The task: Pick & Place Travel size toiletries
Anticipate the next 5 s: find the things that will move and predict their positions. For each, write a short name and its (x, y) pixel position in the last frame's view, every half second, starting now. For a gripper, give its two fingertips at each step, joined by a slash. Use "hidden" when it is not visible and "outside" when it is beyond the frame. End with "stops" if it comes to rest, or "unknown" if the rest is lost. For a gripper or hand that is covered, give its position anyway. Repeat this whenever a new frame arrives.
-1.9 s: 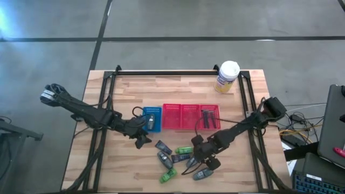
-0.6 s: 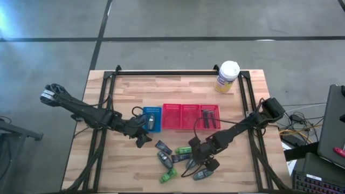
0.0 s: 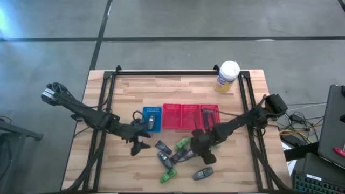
gray bottle: (189, 155) (185, 145) (181, 134) (177, 128) (174, 126) (170, 123) (159, 118) (151, 114) (155, 117) stops
robot's left gripper: (150, 138)/(150, 147) (160, 125)/(158, 136) (173, 123)/(171, 133) (178, 124)/(177, 134) (178, 126)/(177, 131) (173, 124)/(172, 130) (149, 114)/(153, 118) (148, 116)/(152, 117) (150, 117)/(156, 119) (154, 122)/(160, 127) (159, 131)/(162, 140)
robot's right gripper: (198, 156)/(196, 150) (190, 142)/(190, 137) (184, 135)/(184, 130) (184, 135)/(184, 130) (182, 133)/(182, 128) (183, 127)/(183, 119) (196, 102)/(202, 93) (197, 100)/(204, 91) (198, 102)/(205, 93) (211, 125)/(213, 113) (221, 161)/(215, 149)

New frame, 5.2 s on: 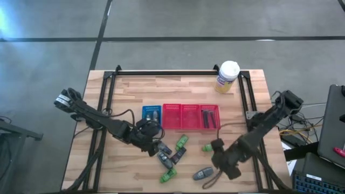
gray bottle: (203, 174) (202, 171) (201, 168) (201, 165) (188, 145) (184, 140) (181, 138) (178, 137) (166, 139) (151, 143) (143, 143)
robot's left gripper: (158, 133)/(162, 142) (157, 136)/(160, 145) (156, 139)/(158, 148) (154, 147)/(153, 157) (162, 133)/(162, 141) (172, 130)/(171, 138) (178, 133)/(177, 141) (180, 134)/(180, 140) (170, 130)/(170, 134) (163, 132)/(163, 134) (139, 143)/(142, 153)
robot's right gripper: (220, 170)/(214, 157) (213, 179)/(207, 166) (209, 178)/(205, 168) (205, 167)/(203, 160) (193, 149)/(193, 143) (185, 143)/(185, 138) (183, 142)/(182, 137) (183, 142)/(182, 137) (185, 138)/(185, 128) (191, 127)/(194, 116) (192, 131)/(194, 120)

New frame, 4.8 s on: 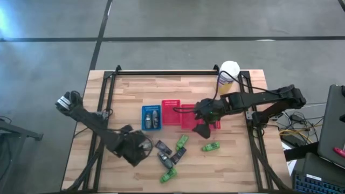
gray bottle: (142, 145) (144, 139) (147, 132) (149, 125) (151, 123) (153, 120) stops
gray bottle: (165, 160) (165, 160) (165, 160) (165, 160) (165, 160) (165, 160) (165, 160) (165, 160) (165, 160) (163, 160) (158, 156)
robot's left gripper: (140, 138)/(144, 145) (137, 144)/(140, 154) (140, 143)/(142, 151) (147, 131)/(152, 134) (148, 119)/(156, 119) (156, 134)/(158, 146) (142, 151)/(140, 164) (137, 154)/(134, 168) (137, 152)/(134, 166) (136, 154)/(134, 167) (142, 143)/(142, 154)
robot's right gripper: (193, 130)/(195, 120) (192, 131)/(194, 120) (192, 130)/(195, 120) (192, 129)/(195, 118) (193, 131)/(196, 120) (192, 149)/(194, 137) (175, 164)/(180, 153) (163, 166)/(170, 156) (163, 169)/(169, 159) (166, 165)/(168, 158) (163, 164)/(164, 158)

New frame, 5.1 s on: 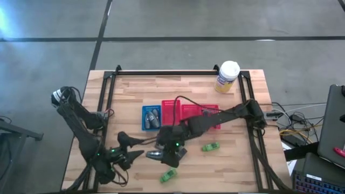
gray bottle: (156, 155) (156, 149) (156, 145) (156, 145) (155, 142) (150, 131) (148, 118) (147, 114) (147, 115) stops
robot's left gripper: (144, 141)/(144, 152) (148, 141)/(148, 151) (156, 140)/(156, 150) (160, 142)/(160, 150) (161, 144)/(161, 150) (151, 129)/(152, 136) (150, 126)/(151, 132) (144, 115)/(145, 120) (145, 101)/(150, 105) (147, 113)/(152, 115) (147, 115)/(153, 117)
robot's right gripper: (162, 162)/(162, 155) (164, 155)/(164, 148) (162, 152)/(162, 146) (160, 152)/(161, 146) (160, 153)/(161, 145) (172, 134)/(176, 121) (179, 119)/(187, 107) (183, 126)/(189, 114) stops

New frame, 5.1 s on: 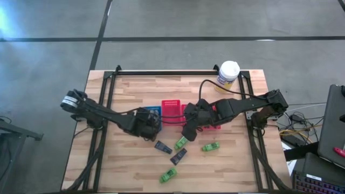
green bottle: (211, 147) (211, 147) (211, 147) hidden hidden hidden (190, 115) (189, 119) stops
robot's left gripper: (146, 115)/(153, 118) (146, 111)/(154, 115) (147, 118)/(151, 126) (146, 124)/(150, 132) (146, 123)/(150, 131) (146, 125)/(150, 134) (144, 120)/(149, 129) (140, 111)/(144, 120) stops
robot's right gripper: (183, 125)/(189, 114) (185, 132)/(190, 119) (204, 151)/(203, 138) (213, 154)/(210, 141) (214, 154)/(212, 144) (208, 153)/(207, 149) (190, 118)/(193, 117) (185, 119)/(192, 117) (186, 141)/(182, 132) (184, 143)/(180, 137) (185, 144)/(179, 137)

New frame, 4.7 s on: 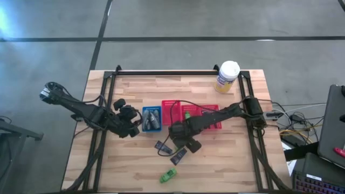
green bottle: (182, 142) (182, 142) (186, 124) (192, 117) (194, 118) stops
green bottle: (168, 175) (168, 175) (168, 175) (168, 175) (168, 175) (168, 175) (168, 175) hidden hidden (174, 144) (183, 129)
robot's left gripper: (138, 110)/(142, 118) (138, 110)/(143, 118) (139, 110)/(143, 119) (147, 127)/(146, 137) (153, 145)/(156, 153) (158, 159)/(164, 167) (163, 167)/(171, 175) (163, 172)/(170, 181) (164, 171)/(166, 179) (170, 139)/(173, 146) (179, 126)/(182, 132)
robot's right gripper: (184, 144)/(179, 137) (185, 143)/(181, 138) (179, 127)/(179, 122) (190, 117)/(196, 115) (195, 116)/(203, 110) (201, 120)/(209, 112) (202, 120)/(209, 112) (203, 121)/(211, 112) (206, 128)/(211, 121) (198, 127)/(202, 122) (195, 127)/(199, 121)

